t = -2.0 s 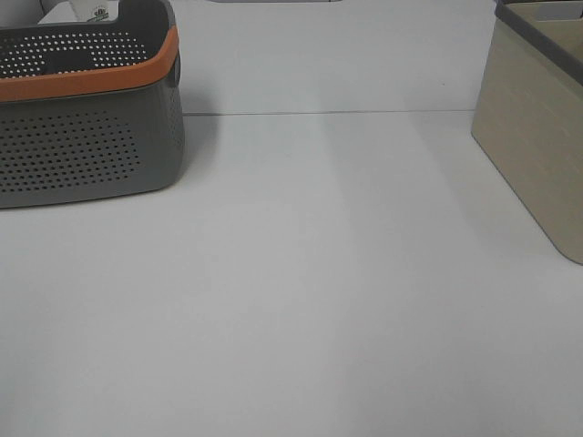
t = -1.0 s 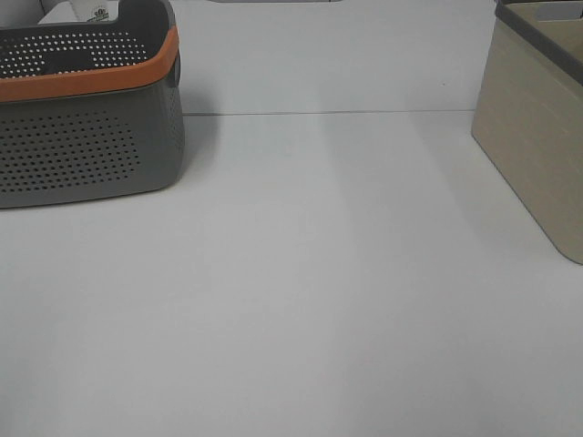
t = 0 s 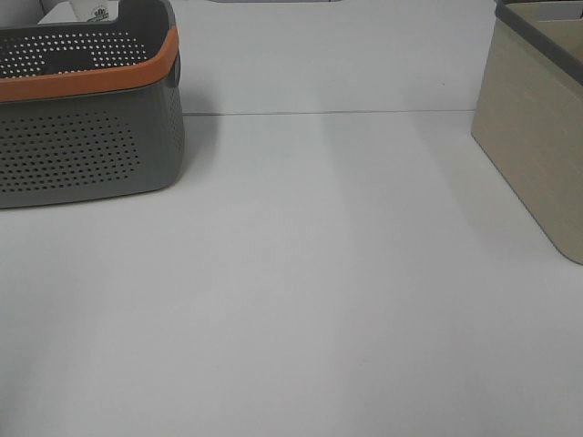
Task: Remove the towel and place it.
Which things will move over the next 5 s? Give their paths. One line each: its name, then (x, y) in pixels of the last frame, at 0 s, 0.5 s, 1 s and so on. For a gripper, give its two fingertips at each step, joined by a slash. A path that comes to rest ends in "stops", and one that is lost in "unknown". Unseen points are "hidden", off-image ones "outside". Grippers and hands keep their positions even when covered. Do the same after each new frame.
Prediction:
dark grey towel: (50, 100) (50, 100) (50, 100) (50, 100) (50, 100) (50, 100) (50, 100) (50, 100) (45, 85) (39, 60) (46, 41)
left gripper: outside outside outside outside (64, 23)/(23, 0) (63, 50)/(25, 26) (71, 71)/(39, 52) (67, 82)/(54, 74) (48, 39)/(42, 36) outside outside

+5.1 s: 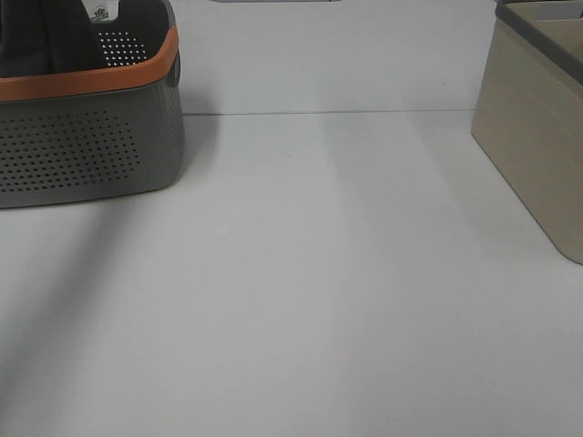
dark grey towel: (47, 38) (107, 19) (142, 11) (205, 14) (266, 41) (294, 87) (284, 110) (289, 118) (294, 132) (286, 189) (285, 202)
left gripper: outside outside outside outside outside outside outside outside outside (299, 5)/(293, 1) (302, 27)/(296, 23)

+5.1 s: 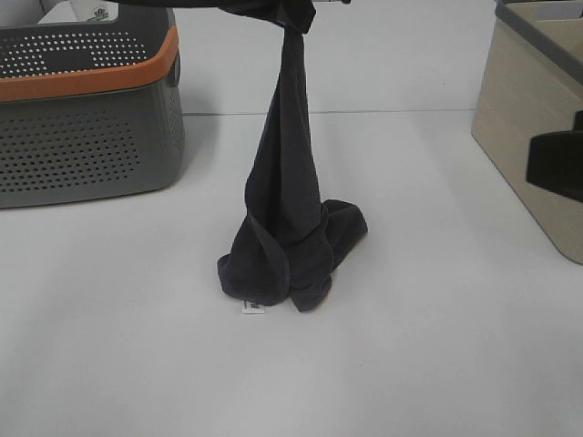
dark grey towel: (285, 204) (292, 181) (292, 176) (292, 175) (292, 175) (290, 176) (290, 173) (288, 151) (289, 133) (291, 122) (290, 121)
right gripper: (528, 159)/(576, 127) (427, 151)/(467, 134) (340, 231)/(354, 203) (298, 275)/(289, 243) (326, 207)/(338, 185) (323, 219)/(328, 192) (288, 250)/(280, 209) (257, 255)/(254, 211) (235, 239)/(242, 202) (220, 216)/(235, 186) (225, 215)/(248, 188)

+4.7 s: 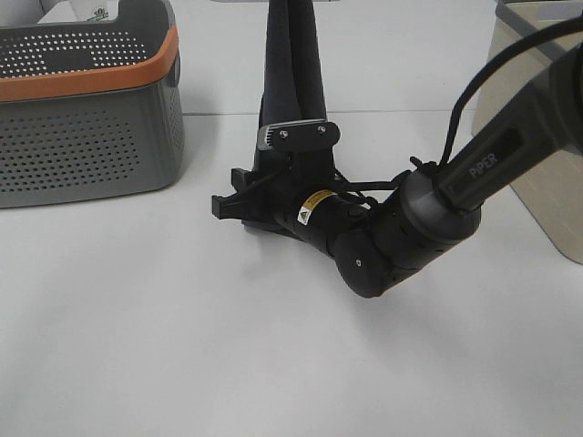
dark grey towel: (292, 118) (288, 123) (283, 125) (321, 118) (349, 103) (365, 87) (371, 76) (370, 79) (373, 44) (368, 89) (355, 161)
left gripper: outside outside outside outside outside outside outside outside outside (250, 13)/(248, 9) (230, 120)/(228, 114)
right gripper: (214, 207)/(233, 179) (235, 222)/(260, 196) (270, 232)/(286, 205) (358, 212)/(366, 198) (432, 151)/(437, 143) (491, 75)/(495, 69) (540, 7)/(544, 3) outside outside (477, 90)/(482, 70) (466, 181)/(468, 170)

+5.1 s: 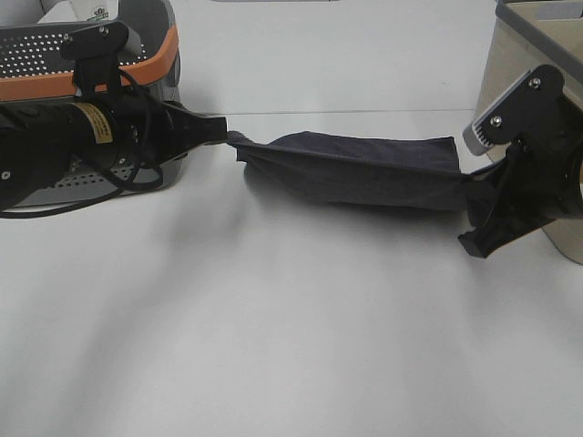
dark grey towel: (353, 170) (347, 193) (337, 224) stops
left gripper: (227, 135)/(225, 128) (216, 193)/(212, 185) (201, 213)/(173, 191) (199, 193)/(181, 167) (171, 116)/(159, 87) (144, 32)/(142, 7) outside outside outside outside outside
right gripper: (465, 193)/(466, 184) (448, 269)/(450, 260) (438, 313)/(453, 291) (459, 289)/(465, 250) (509, 185)/(497, 147) (545, 71)/(535, 44) outside outside outside outside outside

